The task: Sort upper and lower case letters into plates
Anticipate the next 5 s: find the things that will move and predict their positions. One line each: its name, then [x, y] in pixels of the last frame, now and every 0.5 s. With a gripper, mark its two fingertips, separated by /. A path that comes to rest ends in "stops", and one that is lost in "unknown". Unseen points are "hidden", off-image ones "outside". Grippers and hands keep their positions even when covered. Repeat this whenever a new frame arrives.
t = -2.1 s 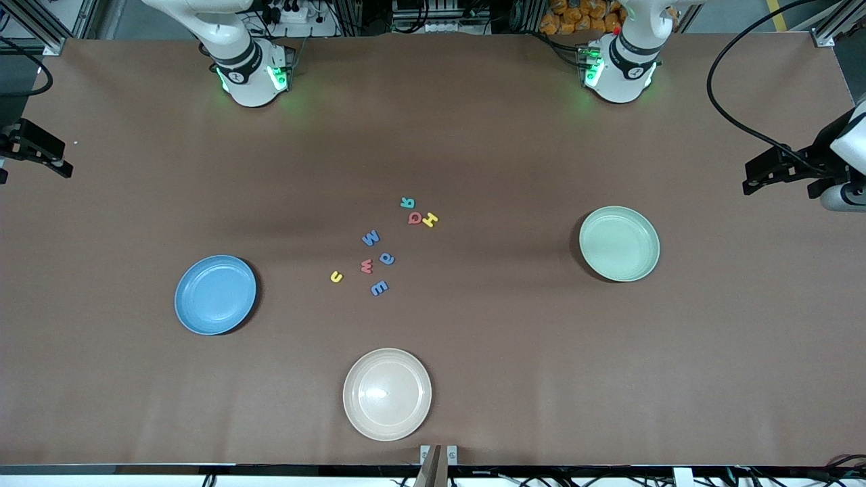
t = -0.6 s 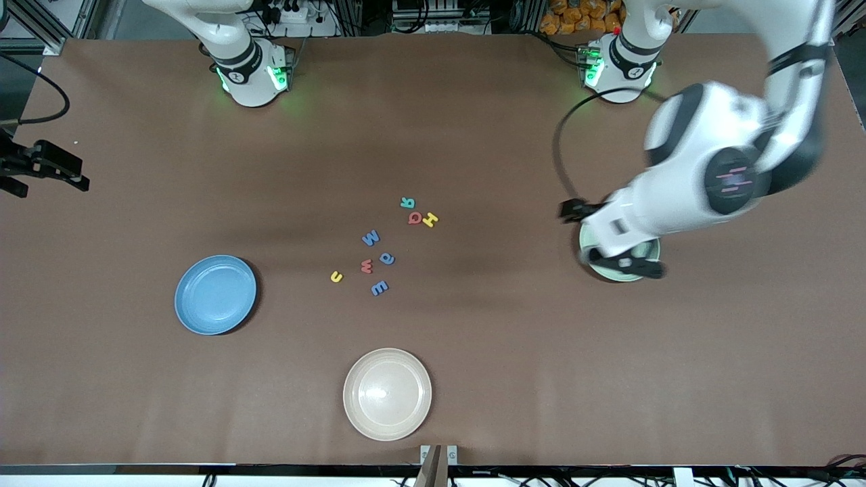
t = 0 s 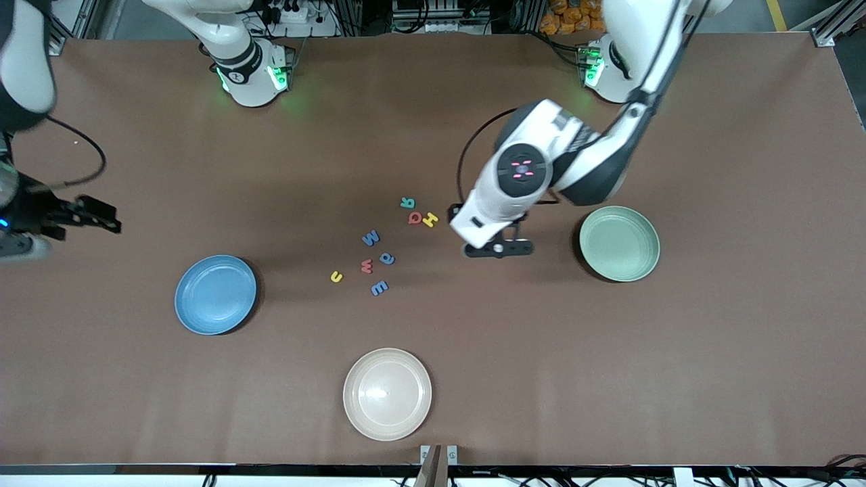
robot's left gripper: [462, 222]/[503, 220] [412, 218]/[447, 209] [399, 209]/[430, 194] [427, 236]/[448, 210] [428, 238]/[444, 209] [422, 235]/[439, 208] [426, 230]/[437, 212] [428, 227]/[436, 215] [443, 233]/[450, 223] [456, 234]/[464, 224] [509, 244]/[521, 236]
robot's right gripper: [67, 234]/[117, 228] [135, 273]/[180, 263] [158, 287]/[199, 279] [187, 291]/[226, 285] [194, 292]/[232, 285] [198, 292]/[236, 285] [198, 292]/[237, 286] [211, 290]/[250, 289] [247, 286]/[283, 296] [296, 281]/[326, 298] [312, 274]/[340, 293]

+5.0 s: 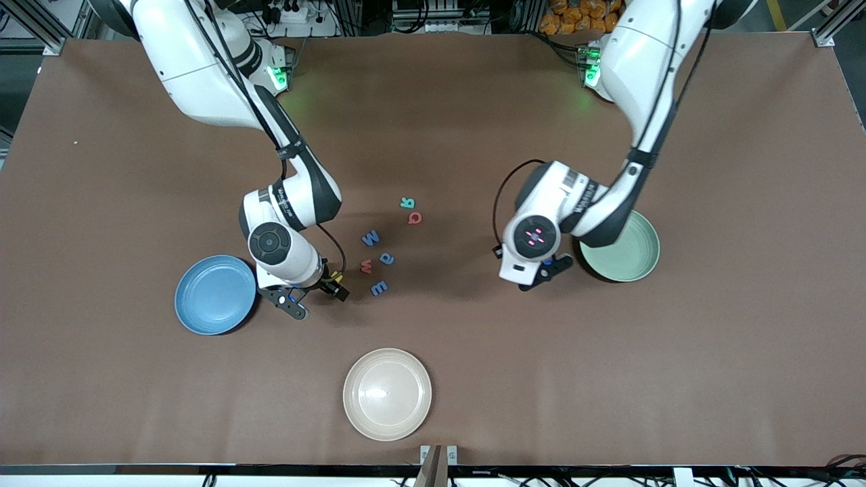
yellow letter u: [336, 276] hidden hidden hidden hidden hidden hidden hidden [217, 306] stops
robot's left gripper: [515, 243]/[527, 237] [571, 240]/[586, 238] [624, 240]/[637, 241] [611, 240]/[633, 241] [568, 240]/[605, 236] [524, 237]/[560, 227] [484, 235]/[518, 221] [435, 222]/[464, 202] [403, 206]/[423, 179] [400, 214]/[416, 187] [399, 215]/[415, 189]
robot's right gripper: [312, 274]/[340, 293] [319, 266]/[346, 285] [327, 262]/[354, 281] [324, 267]/[350, 287] [323, 265]/[349, 285] [331, 273]/[340, 280] [318, 282]/[325, 287] [231, 295]/[240, 299] [204, 287]/[232, 296] [203, 284]/[237, 295] [206, 283]/[240, 293]

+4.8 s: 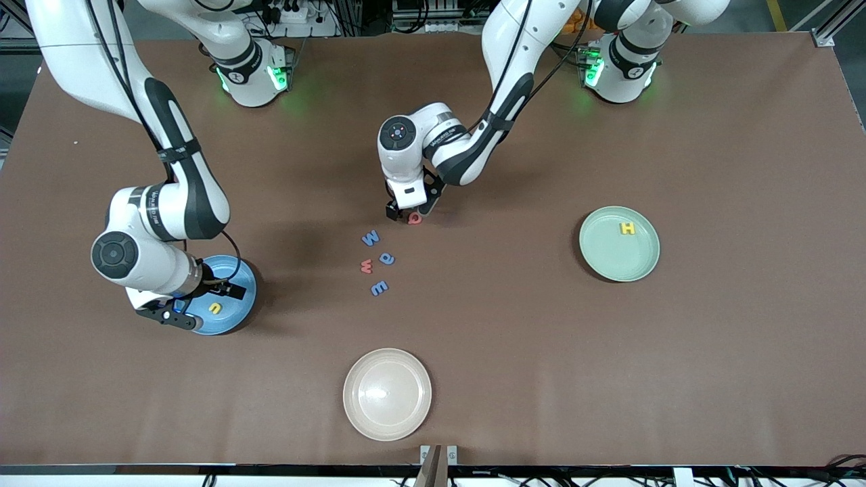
robot's left gripper: [399, 214]/[415, 188] [399, 215]/[414, 191] [401, 214]/[411, 198] [402, 212]/[409, 200] [402, 212]/[408, 203] [404, 213]/[409, 205] [407, 218]/[413, 210] [414, 222]/[419, 213] [427, 227]/[434, 219] [478, 226]/[487, 219] [537, 221]/[547, 217]
robot's right gripper: [204, 283]/[239, 293] [207, 283]/[242, 293] [205, 282]/[240, 292] [208, 285]/[244, 294] [227, 286]/[264, 293] [249, 284]/[287, 288] [251, 283]/[289, 287] [280, 275]/[318, 278] [322, 273]/[360, 268] [348, 267]/[381, 252] [356, 256]/[387, 241]

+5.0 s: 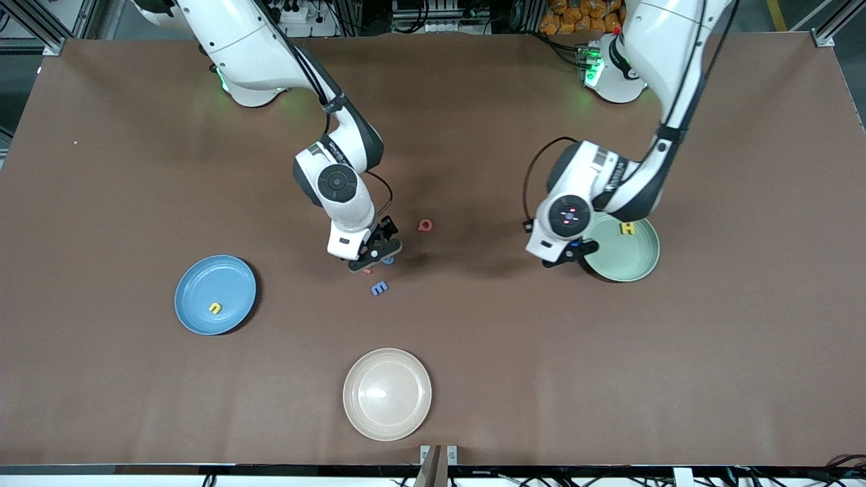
red letter w: [367, 266] [367, 266] [367, 266] [367, 266] [367, 266] hidden hidden hidden hidden hidden [212, 283]
robot's left gripper: [543, 221]/[553, 217] [606, 230]/[617, 229] [594, 232]/[605, 231] [588, 232]/[613, 230] [568, 233]/[603, 227] [537, 232]/[571, 223] [485, 234]/[519, 224] [446, 241]/[479, 229] [420, 227]/[454, 223] [410, 225]/[443, 223] [412, 230]/[437, 228]
robot's right gripper: [356, 256]/[387, 240] [354, 255]/[385, 239] [338, 275]/[372, 266] [344, 273]/[377, 266] [345, 271]/[379, 265] [348, 269]/[380, 264] [360, 269]/[373, 267] [333, 282]/[344, 281] [262, 297]/[273, 295] [195, 291]/[207, 289] [178, 284]/[211, 277]

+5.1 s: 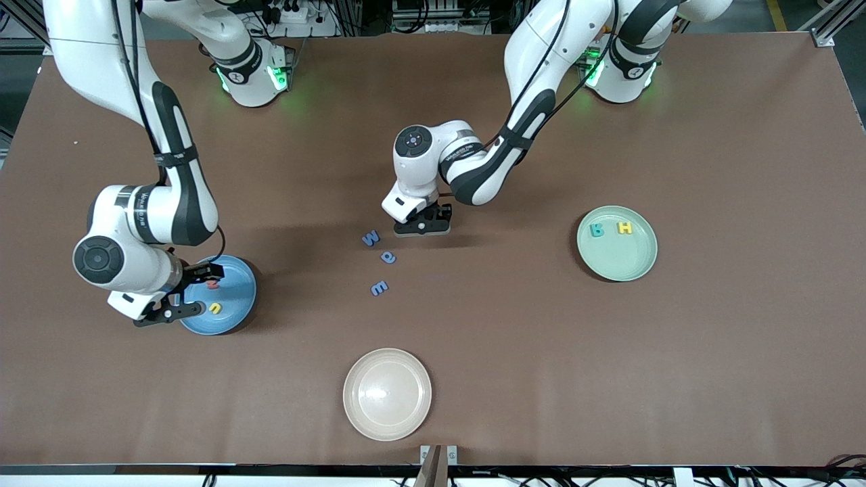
robot's left gripper: [412, 230]/[435, 229] [416, 231]/[430, 230] [416, 231]/[430, 230] [417, 231]/[431, 230] [426, 238]/[440, 236] [460, 247]/[476, 247] [546, 252]/[564, 256] [614, 227]/[631, 233] [636, 226]/[652, 231] [622, 224]/[637, 229] [613, 225]/[628, 230]
robot's right gripper: [177, 285]/[215, 277] [205, 291]/[244, 280] [227, 283]/[266, 274] [249, 274]/[288, 268] [258, 272]/[296, 267] [261, 271]/[299, 267] [280, 270]/[318, 265] [342, 275]/[379, 262] [369, 271]/[397, 247] [374, 264]/[399, 240] [377, 268]/[399, 244]

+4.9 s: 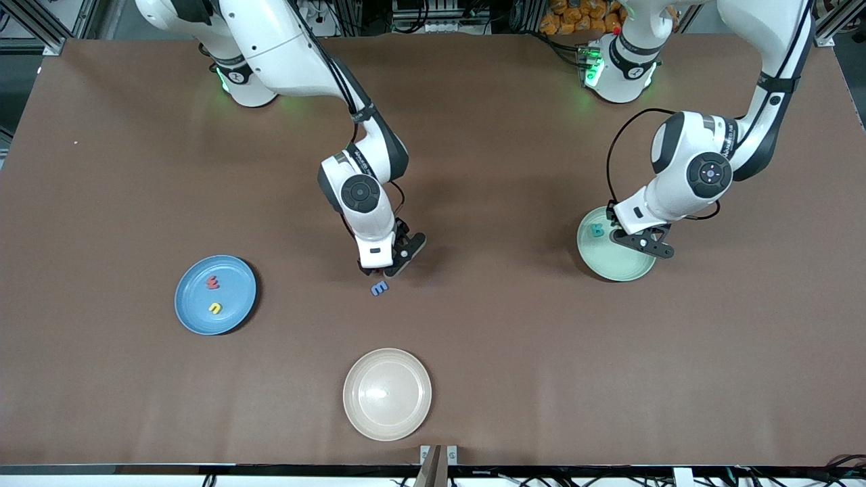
robot's left gripper: [614, 224]/[629, 229] [607, 225]/[627, 231] [602, 225]/[634, 235] [590, 229]/[630, 238] [519, 216]/[560, 223] [437, 188]/[476, 197] [395, 188]/[432, 190] [381, 226]/[415, 215] [371, 249]/[400, 231] [361, 237]/[396, 236] [359, 232]/[387, 252]
robot's right gripper: [376, 268]/[399, 243] [384, 265]/[395, 253] [382, 266]/[389, 259] [320, 294]/[329, 288] [235, 282]/[244, 276] [218, 281]/[233, 272] [202, 295]/[233, 276] [188, 306]/[221, 288] [198, 315]/[234, 301] [190, 308]/[230, 298] [178, 303]/[217, 294]

